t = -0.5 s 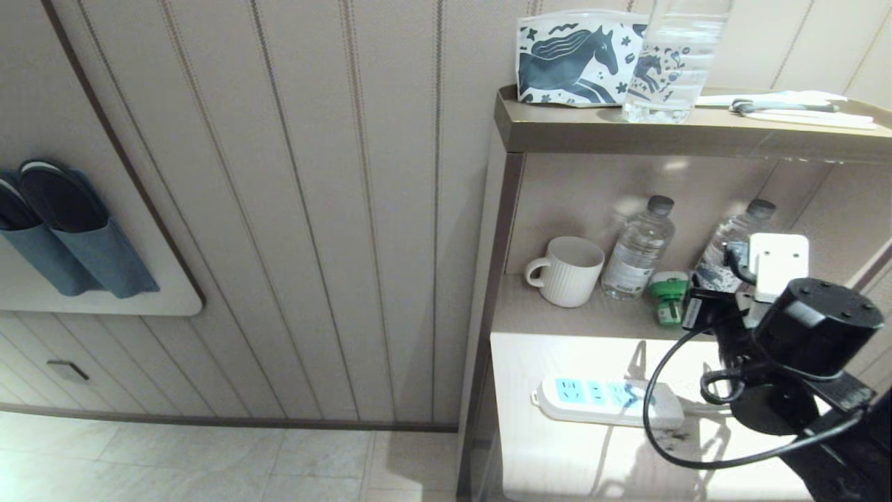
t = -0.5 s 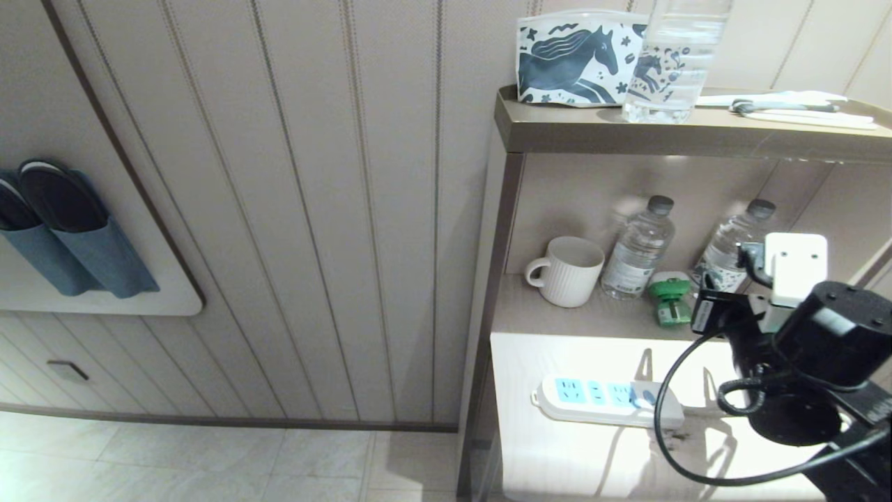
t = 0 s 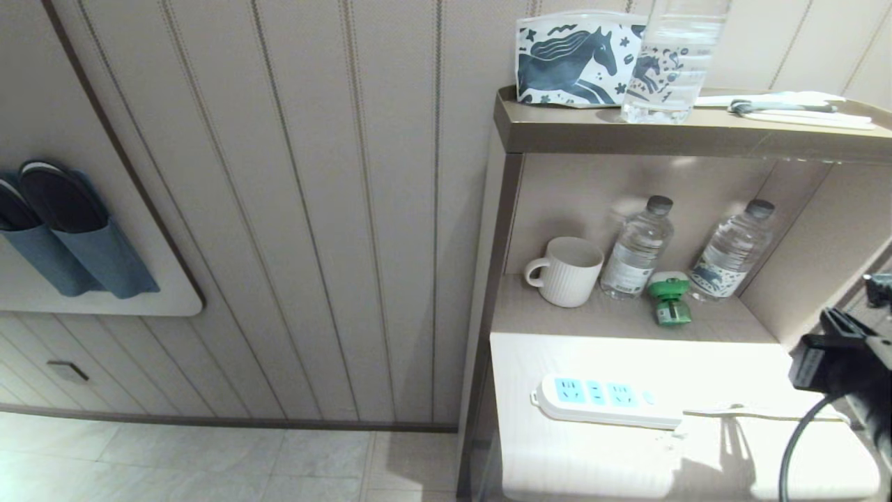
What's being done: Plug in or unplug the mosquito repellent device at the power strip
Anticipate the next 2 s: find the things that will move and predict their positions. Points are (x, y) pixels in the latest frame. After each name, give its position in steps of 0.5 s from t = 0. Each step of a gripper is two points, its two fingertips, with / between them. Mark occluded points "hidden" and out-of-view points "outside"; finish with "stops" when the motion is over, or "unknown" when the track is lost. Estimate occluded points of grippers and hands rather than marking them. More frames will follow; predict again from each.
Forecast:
robot's right gripper: (821, 312)/(825, 312) (866, 446)/(870, 446) outside outside outside

